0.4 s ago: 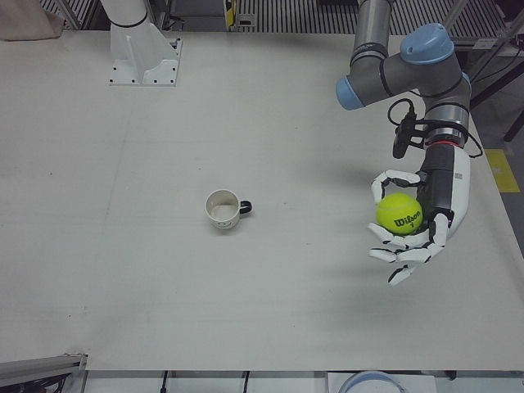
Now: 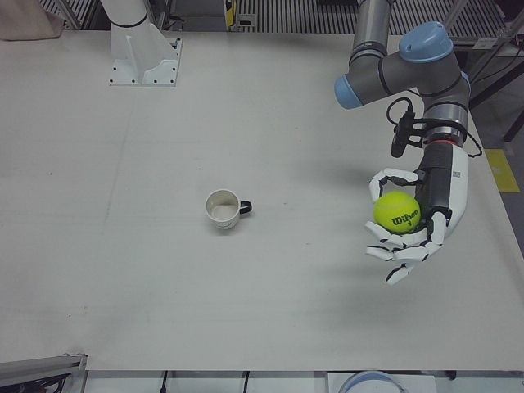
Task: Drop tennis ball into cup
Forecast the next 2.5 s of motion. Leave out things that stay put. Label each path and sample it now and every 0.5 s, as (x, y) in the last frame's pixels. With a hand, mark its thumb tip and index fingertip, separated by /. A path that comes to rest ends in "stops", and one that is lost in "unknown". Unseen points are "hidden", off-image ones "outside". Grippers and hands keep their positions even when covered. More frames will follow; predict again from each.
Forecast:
yellow tennis ball: (397, 212) (310, 200) (254, 195) (237, 200) (220, 204) (225, 210)
white robot hand: (376, 201)/(366, 223) (297, 187)/(282, 207) (244, 178)/(226, 203) (223, 178)/(206, 215) (203, 177)/(187, 227) (282, 206)/(274, 264)

